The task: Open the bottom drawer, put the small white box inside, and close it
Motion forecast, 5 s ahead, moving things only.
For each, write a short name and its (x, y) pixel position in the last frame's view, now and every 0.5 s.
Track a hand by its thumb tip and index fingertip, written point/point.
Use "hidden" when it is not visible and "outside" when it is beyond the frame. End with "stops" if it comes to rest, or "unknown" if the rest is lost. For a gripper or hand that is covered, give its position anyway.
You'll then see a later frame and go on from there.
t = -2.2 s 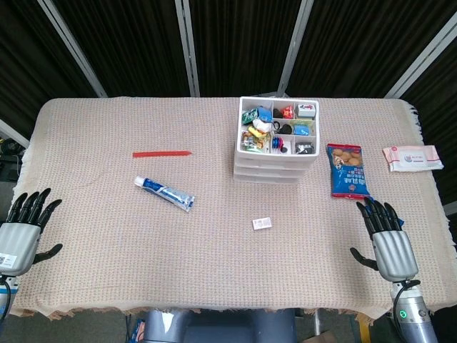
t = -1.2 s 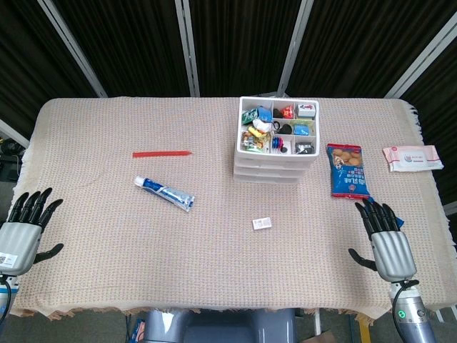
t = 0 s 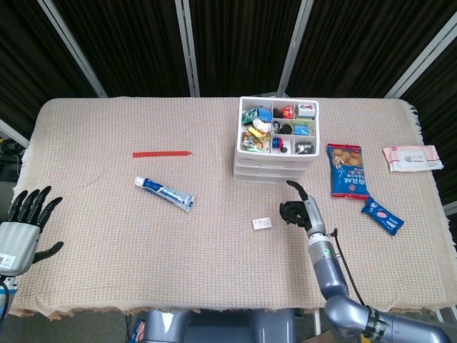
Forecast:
clear plastic drawer: (268, 162) (268, 162) (268, 162) (268, 162) (266, 162) (262, 165) (259, 171) (258, 175) stops
right robot hand: (281, 205)/(288, 182) (264, 202)/(268, 184) (260, 191)/(264, 177) (261, 184)/(263, 173) (256, 181)/(256, 173) (251, 186)/(250, 178) (247, 198)/(247, 188) (251, 212)/(254, 198) (266, 214)/(270, 194) (281, 208)/(284, 184) (284, 205)/(285, 188)

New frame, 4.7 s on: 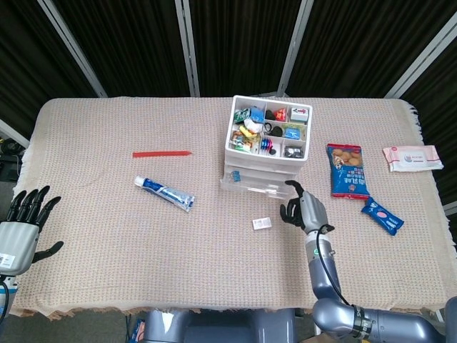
clear plastic drawer: (258, 175) (260, 178) (259, 186) stops
right robot hand: (282, 206)/(286, 182) (285, 204)/(284, 193) (284, 215)/(282, 204) (278, 220)/(283, 195) (276, 241)/(280, 204) (277, 246)/(277, 214) (276, 240)/(274, 218) (272, 236)/(270, 220) (267, 234)/(265, 214) (267, 234)/(266, 217) (265, 236)/(264, 223)

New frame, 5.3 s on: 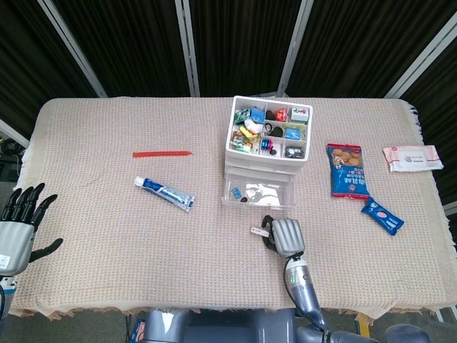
small white box: (260, 232) (258, 228) (261, 215) (268, 198) (278, 185) (278, 185) (278, 185) (278, 185) (278, 182) (280, 172) (280, 168)
clear plastic drawer: (259, 187) (259, 187) (259, 187) (259, 187) (259, 187) (259, 187) (259, 187) (259, 187) (260, 185) (262, 176) (263, 172)
white drawer organizer with compartment tray: (268, 139) (268, 139) (268, 139) (268, 139) (268, 139) (268, 139) (268, 139) (268, 139) (267, 138) (268, 132) (268, 129)
right robot hand: (264, 237)/(264, 226) (262, 234)/(262, 223) (265, 221)/(265, 209) (270, 205)/(271, 188) (276, 192)/(278, 167) (271, 211)/(268, 183) (279, 231)/(270, 220) (266, 234)/(256, 221) (260, 227)/(251, 211) (261, 213)/(254, 196) (259, 208)/(252, 191)

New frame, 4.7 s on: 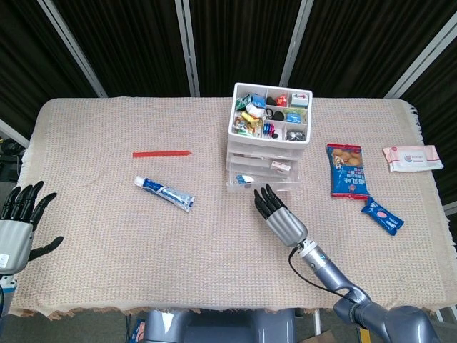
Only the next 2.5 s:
clear plastic drawer: (264, 171) (263, 172) (262, 167) (262, 157) stops
right robot hand: (262, 207)/(256, 190) (257, 209)/(249, 191) (257, 204)/(250, 186) (267, 193)/(263, 175) (277, 188)/(275, 169) (283, 186)/(282, 167)

